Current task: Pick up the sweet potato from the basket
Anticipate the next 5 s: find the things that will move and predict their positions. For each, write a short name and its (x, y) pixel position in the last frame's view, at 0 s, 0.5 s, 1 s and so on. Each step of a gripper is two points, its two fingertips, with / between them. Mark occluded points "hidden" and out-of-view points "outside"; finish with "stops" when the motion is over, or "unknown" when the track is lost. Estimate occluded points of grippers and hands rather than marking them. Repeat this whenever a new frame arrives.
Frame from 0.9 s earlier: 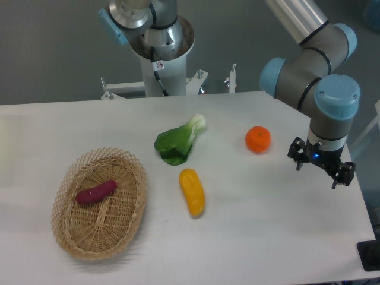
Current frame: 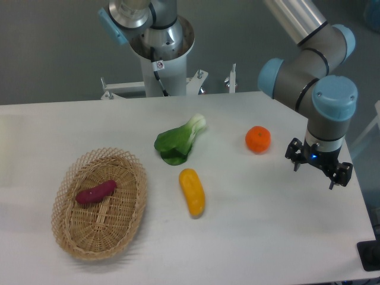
purple sweet potato: (96, 192) (96, 192) (96, 192) (96, 192) (96, 192) (96, 192) (96, 192) (103, 198) (113, 205) (148, 217) (220, 204)
gripper: (331, 186)/(298, 170) (314, 191)/(281, 175) (258, 202)/(227, 185) (195, 211)/(165, 194) (133, 204)/(109, 185) (117, 196)/(97, 175) (112, 201)/(93, 180) (102, 195)/(95, 187) (108, 196)/(102, 189) (159, 215)/(147, 208) (228, 206)/(220, 203)

